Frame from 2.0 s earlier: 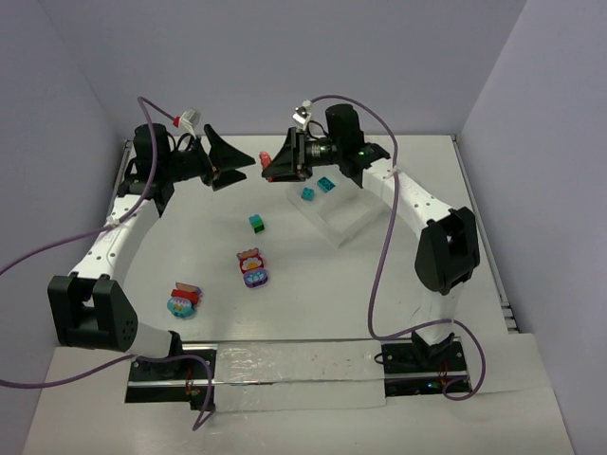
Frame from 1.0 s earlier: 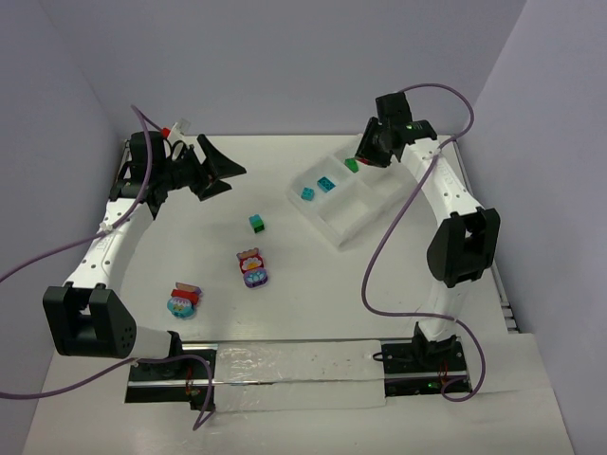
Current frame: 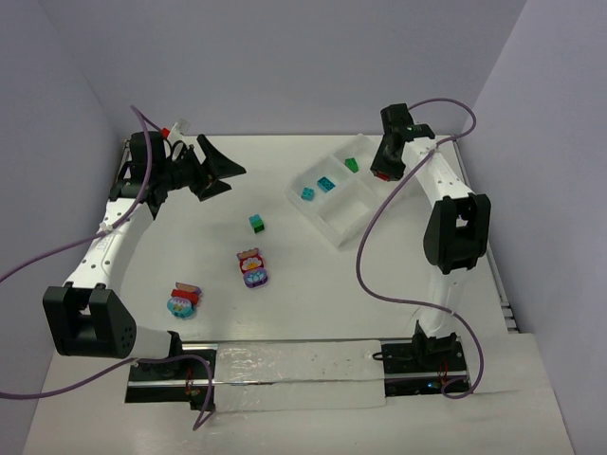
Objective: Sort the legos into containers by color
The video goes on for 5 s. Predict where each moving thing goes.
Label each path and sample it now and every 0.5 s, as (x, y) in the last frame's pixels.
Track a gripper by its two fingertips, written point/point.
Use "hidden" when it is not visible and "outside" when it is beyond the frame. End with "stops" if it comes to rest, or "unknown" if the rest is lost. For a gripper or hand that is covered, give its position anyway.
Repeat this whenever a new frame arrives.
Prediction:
red rectangular brick: (383, 174) (387, 181) (388, 191) (388, 191) (388, 191) hidden hidden hidden hidden hidden hidden
robot's left gripper: (231, 185)/(244, 169) (231, 183)/(245, 167) (229, 183)/(243, 166) (204, 213)/(226, 198) (228, 214)/(250, 202) (238, 224)/(256, 214) (240, 222)/(257, 214) (240, 225)/(262, 217) (246, 226)/(264, 216) stops
robot's right gripper: (378, 175)/(389, 180) (378, 179)/(396, 186) (374, 164)/(395, 173) (281, 214)/(304, 208) (291, 204)/(315, 201) (300, 196)/(324, 196) stops

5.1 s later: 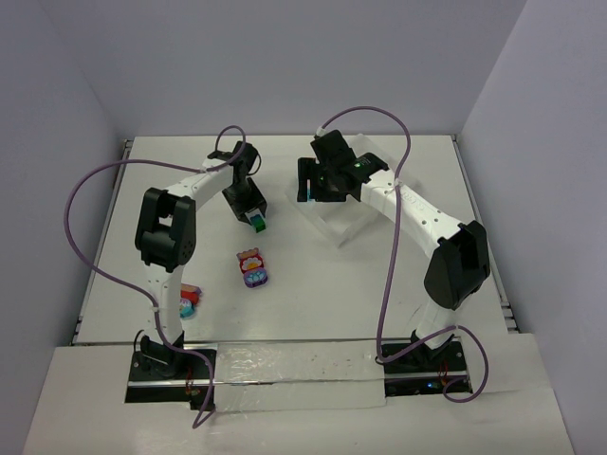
small teal brick: (256, 220) (256, 218) (258, 208) (265, 180) (266, 178) (267, 177) (268, 176) (282, 181) (296, 187) (308, 191) (309, 190)
small green brick: (260, 227) (259, 224) (262, 213) (271, 185) hidden hidden hidden hidden hidden hidden hidden
robot's left gripper: (251, 224)/(263, 217) (254, 224)/(261, 220) (255, 201)/(263, 195) (266, 181)/(272, 174) (270, 181)/(275, 174) (268, 176)/(273, 168) (269, 179)/(274, 171) (284, 162)/(291, 155) (302, 184)/(310, 179) (299, 186)/(318, 174) (272, 170)/(295, 156)
robot's right gripper: (299, 199)/(323, 199) (299, 199)/(324, 199) (292, 203)/(315, 202) (267, 187)/(289, 188) (260, 184)/(281, 186) (263, 183)/(274, 185) (282, 201)/(292, 202) (340, 187)/(351, 190) (377, 184)/(388, 190) (373, 185)/(384, 191) (361, 153)/(371, 159)

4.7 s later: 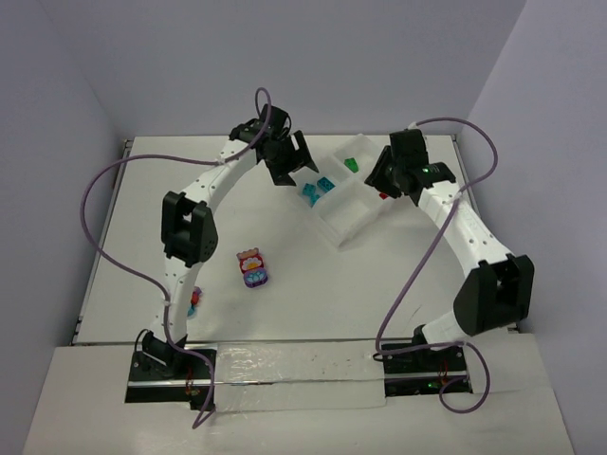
small green brick: hidden hidden (359, 149) (351, 159) hidden hidden hidden (348, 162) stops
purple rounded brick: (255, 278) (255, 278) (255, 278) (255, 278) (255, 278) (255, 278) (255, 278) (255, 278) (255, 278) (258, 276) (272, 267)
red flower brick with butterfly top: (250, 261) (250, 261) (250, 261) (250, 261) (250, 261) (250, 261) (250, 261) (250, 261) (250, 261) (252, 261) (262, 255)
robot's left gripper: (296, 183)/(317, 171) (260, 171)/(283, 156) (251, 185)/(275, 170) (247, 198)/(271, 187) (223, 257)/(249, 248) (223, 270)/(250, 259) (232, 257)/(257, 247) (240, 259)/(268, 250) (236, 261)/(264, 253) (237, 271)/(265, 261) (264, 265)/(289, 253)
robot's right gripper: (368, 181)/(379, 187) (361, 149)/(371, 155) (357, 138)/(371, 145) (359, 142)/(374, 151) (329, 176)/(347, 182) (319, 190)/(340, 192) (322, 194)/(348, 196) (324, 212)/(349, 213) (323, 221)/(347, 220) (324, 225)/(349, 224) (326, 225)/(351, 224)

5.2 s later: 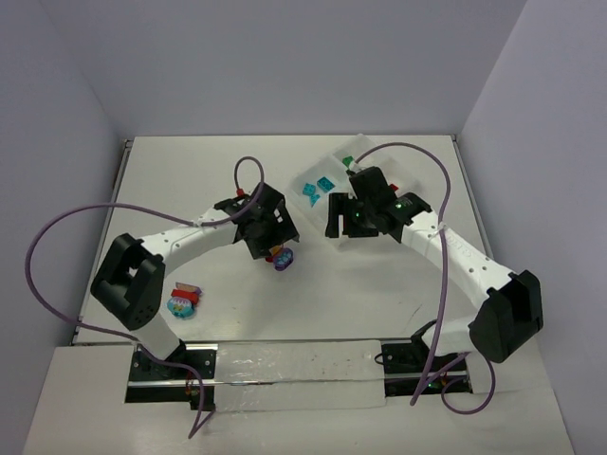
purple rounded brick: (283, 260) (283, 260) (282, 260) (282, 261) (285, 259) (280, 252) (278, 252) (277, 247) (275, 242) (276, 232) (276, 222)
red flower brick with butterfly top: (270, 249) (270, 248) (268, 249) (268, 249) (271, 247) (267, 242) (263, 243) (262, 236) (262, 230) (260, 220) (259, 211)
robot's left gripper: (271, 253)/(296, 239) (226, 232)/(249, 213) (229, 239)/(251, 222) (229, 239)/(251, 222) (238, 241)/(260, 225) (263, 242)/(280, 229) (273, 246)/(283, 237) (277, 241)/(282, 237) (270, 234)/(274, 229) (265, 225)/(268, 220) (266, 213)/(267, 208)
robot's right gripper: (327, 234)/(352, 234) (287, 272)/(311, 259) (273, 265)/(296, 248) (271, 263)/(288, 250) (274, 260)/(292, 247) (274, 254)/(292, 241) (271, 258)/(287, 243) (275, 254)/(291, 240) (279, 246)/(300, 231) (294, 225)/(312, 220) (283, 218)/(296, 219)

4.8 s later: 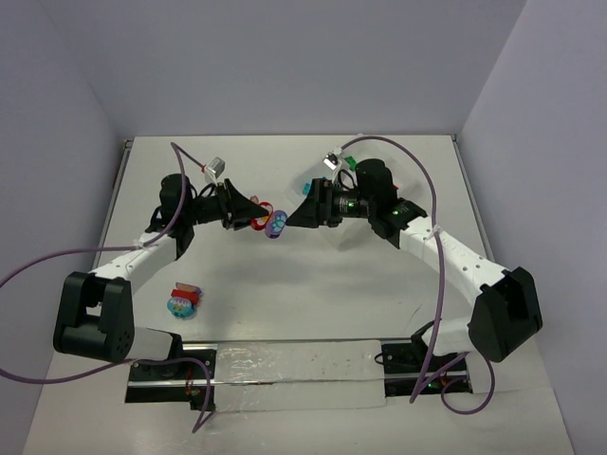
purple rounded brick: (276, 224) (276, 219) (275, 217) (275, 218) (288, 217) (317, 212) (345, 209) (354, 203) (363, 195) stops
red flower brick with butterfly top: (259, 213) (258, 209) (258, 207) (258, 208) (254, 207) (246, 204) (238, 202) (229, 208) (217, 208) (214, 213) (211, 218)
robot's left gripper: (266, 216)/(268, 211) (266, 210)/(267, 206) (266, 208)/(267, 204) (265, 207)/(265, 203) (260, 208)/(260, 204) (251, 202)/(252, 197) (243, 204)/(246, 199) (231, 209)/(237, 204) (218, 210)/(226, 204) (218, 213)/(225, 207) (212, 219)/(220, 212)
robot's right gripper: (287, 221)/(301, 220) (280, 218)/(291, 220) (275, 217)/(281, 221) (272, 217)/(275, 220) (278, 230)/(281, 232) (297, 227)/(303, 228) (346, 209)/(357, 211) (354, 203)/(366, 206) (359, 194)/(371, 197) (355, 197)/(366, 201) (365, 193)/(376, 198)

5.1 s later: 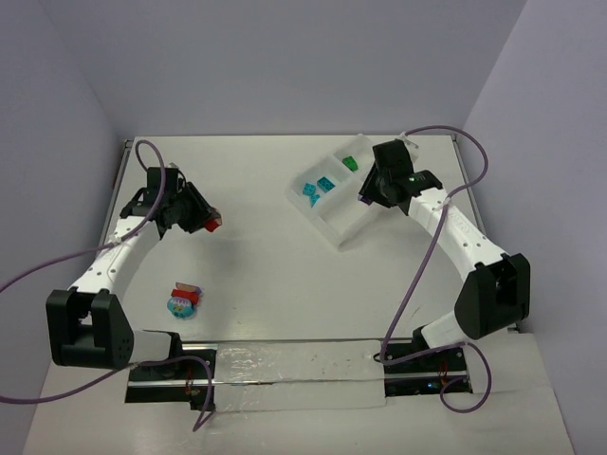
purple rounded brick: (366, 196) (366, 187) (359, 182) (347, 193) (349, 208) hidden hidden (345, 211) hidden (344, 211) (344, 211)
red flower brick with butterfly top: (211, 219) (204, 211) (204, 214) (206, 211) (213, 207) (232, 198) (244, 195) (250, 200) (253, 206) (253, 208) (251, 212)
robot's left gripper: (210, 221)/(218, 215) (202, 213)/(211, 208) (202, 216)/(212, 211) (203, 213)/(213, 208) (211, 211)/(221, 207) (240, 198)/(246, 195) (251, 196)/(255, 194) (257, 202)/(260, 197) (260, 209)/(262, 204) stops
robot's right gripper: (365, 192)/(376, 197) (366, 181)/(376, 189) (354, 174)/(364, 181) (346, 188)/(356, 194) (343, 193)/(365, 205) (318, 194)/(340, 195) (295, 247)/(314, 230) (275, 238)/(297, 212) (254, 232)/(275, 204) (245, 227)/(266, 200) (247, 228)/(268, 201)

